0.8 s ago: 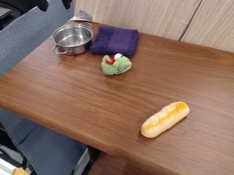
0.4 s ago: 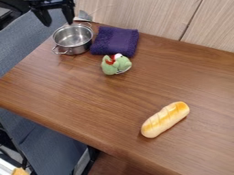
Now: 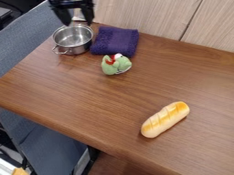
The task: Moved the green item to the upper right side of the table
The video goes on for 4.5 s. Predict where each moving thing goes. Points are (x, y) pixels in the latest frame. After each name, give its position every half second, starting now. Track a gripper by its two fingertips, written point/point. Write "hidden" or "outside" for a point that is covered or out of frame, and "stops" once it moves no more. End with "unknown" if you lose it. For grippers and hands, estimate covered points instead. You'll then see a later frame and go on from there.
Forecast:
green plush toy: (116, 64) (116, 64) (117, 64) (118, 64) (120, 64) (136, 46) (167, 41) (183, 49) (186, 55) (189, 60)
black robot gripper: (68, 26)/(90, 25) (87, 51)/(108, 56) (100, 67)/(118, 75) (103, 69)/(116, 75) (105, 70)/(114, 74) (120, 54)/(129, 57) (150, 48)/(159, 52) (165, 53)/(176, 59) (166, 55)/(182, 63) (167, 57)/(186, 66)

